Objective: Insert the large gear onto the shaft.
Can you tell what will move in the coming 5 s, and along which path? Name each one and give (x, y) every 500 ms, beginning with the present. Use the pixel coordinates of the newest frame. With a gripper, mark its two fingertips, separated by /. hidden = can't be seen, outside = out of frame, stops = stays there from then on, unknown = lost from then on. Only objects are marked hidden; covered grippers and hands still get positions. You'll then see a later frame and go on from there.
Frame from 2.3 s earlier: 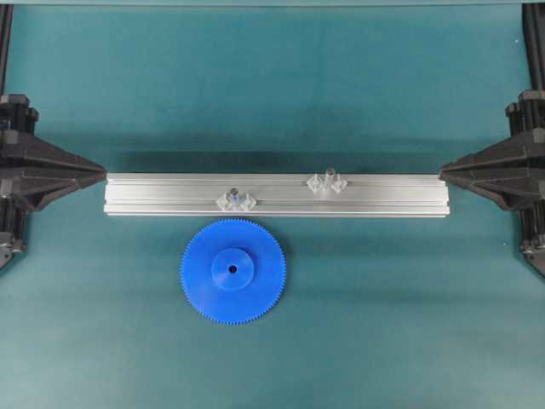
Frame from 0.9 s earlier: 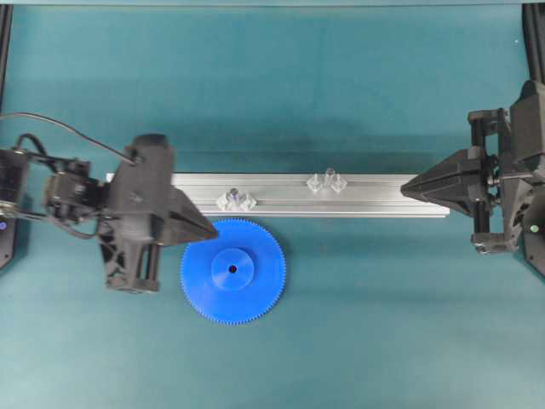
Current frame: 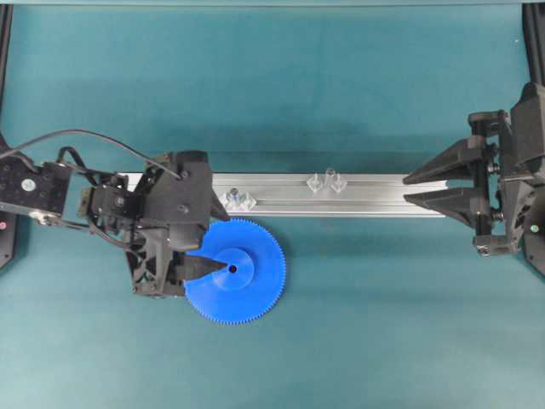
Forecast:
large blue gear: (232, 271) (232, 271) (232, 271) (232, 271) (232, 271) (232, 271) (232, 271) (232, 271) (232, 271) (237, 271) (244, 271)
robot's left gripper: (228, 216)/(222, 272) (229, 224)/(220, 281) (239, 230)/(230, 287) (250, 234)/(241, 290) (243, 238)/(235, 293) (244, 242)/(238, 297) (244, 245)/(240, 299) (242, 246)/(239, 299) (242, 249)/(239, 295) (243, 249)/(239, 295) (247, 247)/(242, 295)
robot's right gripper: (407, 204)/(407, 175) (414, 205)/(414, 169) (423, 206)/(423, 171) (433, 208)/(433, 173) (447, 208)/(446, 173) stops

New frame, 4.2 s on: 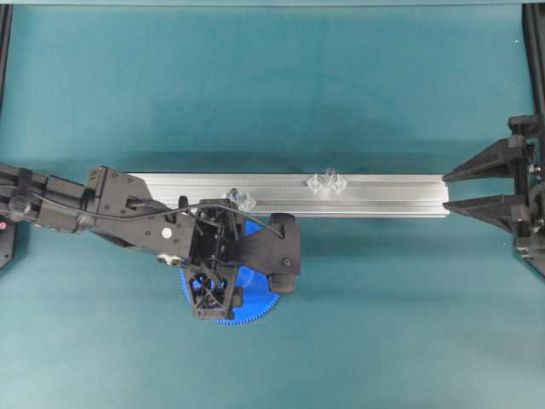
large blue gear: (232, 271) (239, 271) (246, 271) (266, 251) (295, 218) (320, 194) (330, 177) (330, 168) stops
robot's left gripper: (242, 249)/(239, 295) (243, 249)/(240, 295) (256, 247)/(250, 295) (284, 233)/(272, 284) (315, 184)/(298, 234) (346, 162)/(327, 210) (357, 160)/(337, 206) (356, 146)/(338, 192) (356, 143)/(338, 189) (355, 135)/(338, 182) (354, 136)/(339, 183)
robot's right gripper: (447, 209)/(447, 174) (449, 210)/(448, 175) (449, 209)/(449, 174) (451, 207)/(450, 171) (452, 206)/(451, 170) (453, 205)/(452, 170) (452, 203)/(452, 167) (455, 199)/(455, 164) stops

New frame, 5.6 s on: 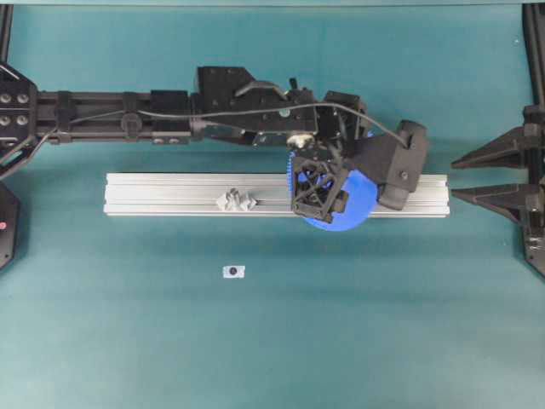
large blue gear: (332, 179) (332, 176) (329, 172) (329, 171) (330, 170) (330, 170) (330, 168) (330, 167) (329, 169) (329, 174) (328, 180)
robot's left gripper: (348, 156)/(333, 202) (345, 140)/(335, 187) (332, 138)/(320, 184) (348, 134)/(336, 181) (347, 133)/(334, 180) (346, 131)/(334, 178) (344, 127)/(331, 178) (342, 124)/(330, 175) (336, 127)/(324, 177) (338, 136)/(329, 187) (339, 135)/(331, 187)

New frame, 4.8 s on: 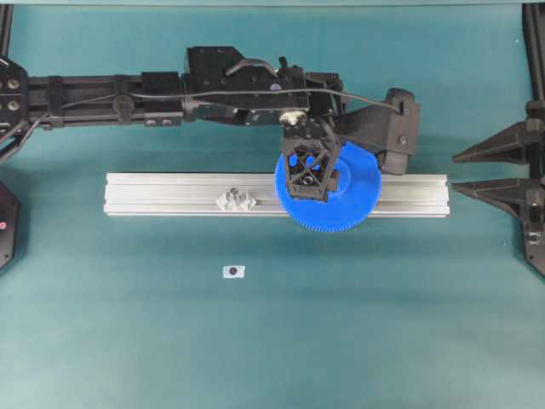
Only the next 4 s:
robot's left gripper: (339, 136)/(331, 187) (343, 133)/(335, 185) (328, 127)/(323, 181) (303, 125)/(305, 180) (268, 129)/(269, 183) (244, 130)/(245, 183) (216, 130)/(217, 185) (190, 154)/(186, 210) (147, 155)/(143, 212)
robot's right gripper: (456, 190)/(457, 155) (456, 190)/(458, 154) (459, 189)/(460, 153) (459, 188)/(461, 153) (464, 188)/(466, 154) (475, 187)/(479, 153) (477, 190)/(481, 157) (481, 189)/(484, 157) (482, 189)/(485, 156)

